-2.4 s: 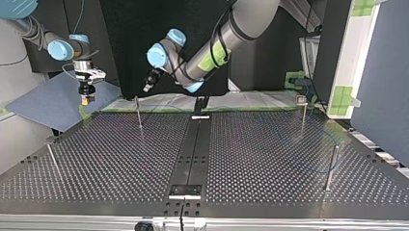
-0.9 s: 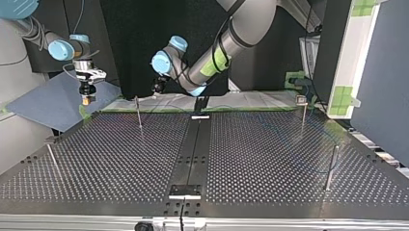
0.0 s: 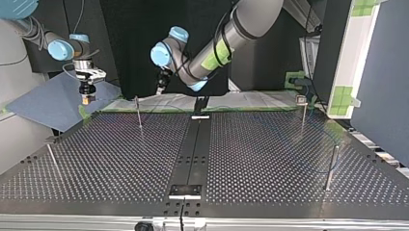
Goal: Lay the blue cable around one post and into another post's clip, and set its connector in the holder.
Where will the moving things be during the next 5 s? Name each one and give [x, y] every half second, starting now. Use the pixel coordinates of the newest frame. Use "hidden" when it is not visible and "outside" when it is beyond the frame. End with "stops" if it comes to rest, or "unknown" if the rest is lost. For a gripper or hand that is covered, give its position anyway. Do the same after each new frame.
robot's left gripper: [159, 90] [155, 90] [157, 94] [161, 95] [165, 93] [185, 102] [208, 96] [216, 80] [223, 69] [231, 57] [236, 49]
robot's right gripper: [89, 100] [90, 100] [91, 100] [93, 101] [95, 102] [96, 102] [97, 102] [98, 103] [99, 103] [97, 104] [94, 109]

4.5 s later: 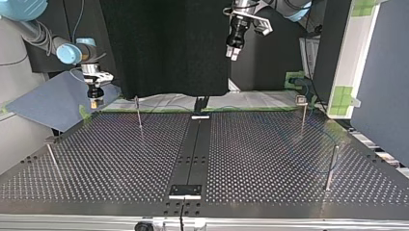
blue cable with connector: [251, 114] [250, 114] [248, 115] [245, 117] [242, 118] [239, 119] [235, 119] [232, 120] stops
robot's left gripper: [231, 57] [236, 49] [235, 49] [236, 49] [237, 49] [238, 50] stops
robot's right gripper: [97, 104] [94, 109] [90, 116] [91, 122] [91, 124] [69, 121] [57, 119] [49, 122] [58, 126] [59, 126] [53, 130]

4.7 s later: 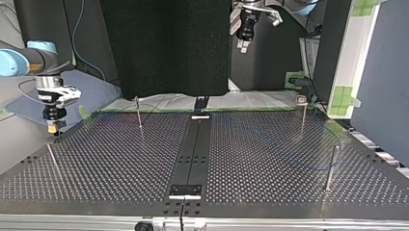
robot's right gripper: [57, 127] [50, 132] [46, 133] [48, 135] [55, 136] stops

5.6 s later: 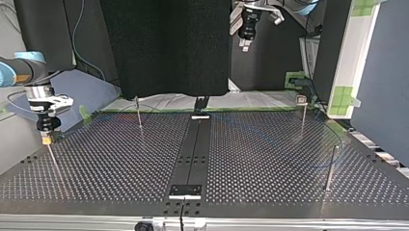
robot's right gripper: [53, 139] [53, 138] [53, 138] [52, 138] [52, 138] [48, 138] [45, 137] [38, 135] [34, 125] [40, 124] [77, 113]

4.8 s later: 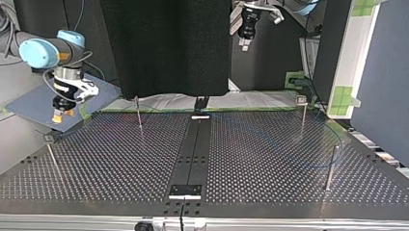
robot's left gripper: [243, 47] [236, 52] [230, 64] [239, 63] [243, 63] [242, 64] [244, 65] [246, 65] [242, 67] [245, 66] [245, 66]
robot's right gripper: [63, 116] [94, 113] [123, 108] [146, 99] [166, 90] [185, 80] [200, 65] [187, 70] [191, 66] stops

